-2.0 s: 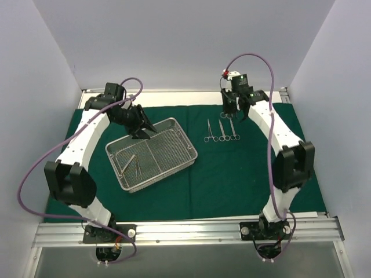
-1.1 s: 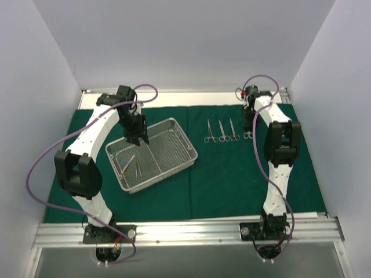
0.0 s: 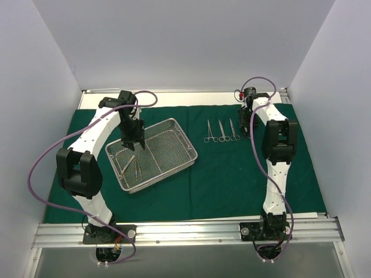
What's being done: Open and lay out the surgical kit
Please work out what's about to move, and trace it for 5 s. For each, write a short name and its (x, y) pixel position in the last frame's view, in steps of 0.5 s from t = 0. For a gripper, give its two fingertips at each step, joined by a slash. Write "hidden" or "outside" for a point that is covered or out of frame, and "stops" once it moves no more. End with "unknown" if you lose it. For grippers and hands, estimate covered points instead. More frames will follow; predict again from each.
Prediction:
steel tweezers: (138, 169) (138, 169) (138, 169) (139, 168) (155, 155) (162, 166) (158, 180) (158, 177) hidden hidden hidden
left gripper: (134, 151)/(144, 149) (130, 162)/(140, 160) (134, 167)/(140, 166) (138, 168)/(141, 168) (155, 151)/(157, 149) (162, 165)/(164, 163) (158, 179)/(159, 177) (158, 173)/(159, 171) (156, 161)/(159, 156) (155, 149)/(159, 141) (151, 139)/(158, 131)
right gripper: (243, 133)/(249, 133) (223, 120)/(238, 119) (228, 106)/(244, 107) (228, 117)/(243, 116) (206, 132)/(219, 129) (192, 133)/(187, 159) (170, 138)/(171, 161) (161, 147)/(166, 166) (178, 140)/(182, 154) (195, 134)/(198, 141) (216, 129)/(219, 130)

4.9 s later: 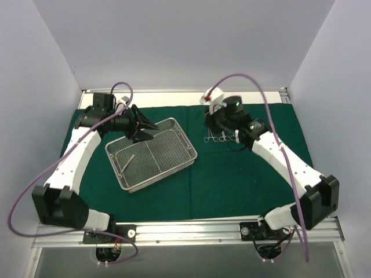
steel tweezers: (128, 164) (128, 164) (128, 164) (128, 164) (128, 164) (128, 164) (128, 164) (127, 165) (128, 163) (145, 166) (168, 186)
left gripper: (153, 138)/(159, 129) (136, 148)/(146, 145) (131, 149)/(141, 148) (129, 151)/(140, 150) (129, 152)/(140, 151) (127, 155)/(139, 154) (124, 159)/(136, 158) (121, 164)/(132, 163) (127, 162)/(129, 162) (144, 164)/(146, 163) (168, 183)/(170, 181)
right gripper: (210, 129)/(212, 130) (255, 130)/(257, 130) (257, 127)/(260, 127) (255, 128)/(257, 128) (255, 128)/(257, 128) (254, 129)/(259, 129) (247, 123)/(256, 123) (233, 120)/(246, 119) (235, 119)/(248, 118) (218, 131)/(229, 134) (188, 158)/(194, 168)

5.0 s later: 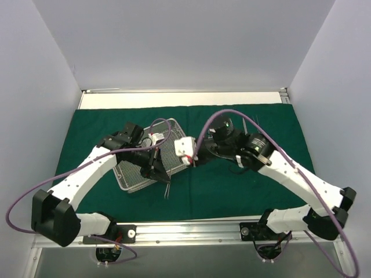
steel tweezers: (168, 185) (173, 195) (173, 199) (189, 187) (226, 160) (262, 132) hidden hidden hidden hidden hidden
left gripper: (168, 183)/(170, 181) (172, 188)/(174, 186) (172, 192)/(174, 189) (164, 186)/(168, 183) (150, 171)/(156, 167) (135, 155)/(144, 150) (133, 148)/(142, 144) stops
right gripper: (188, 156)/(195, 166) (178, 177)/(183, 193) (173, 185)/(178, 199) (188, 184)/(190, 186) (224, 160)/(226, 162) (260, 137)/(262, 137) (265, 129)/(267, 129) (264, 130)/(267, 130) (263, 132)/(266, 132) (262, 133)/(267, 133) (257, 131)/(266, 132)

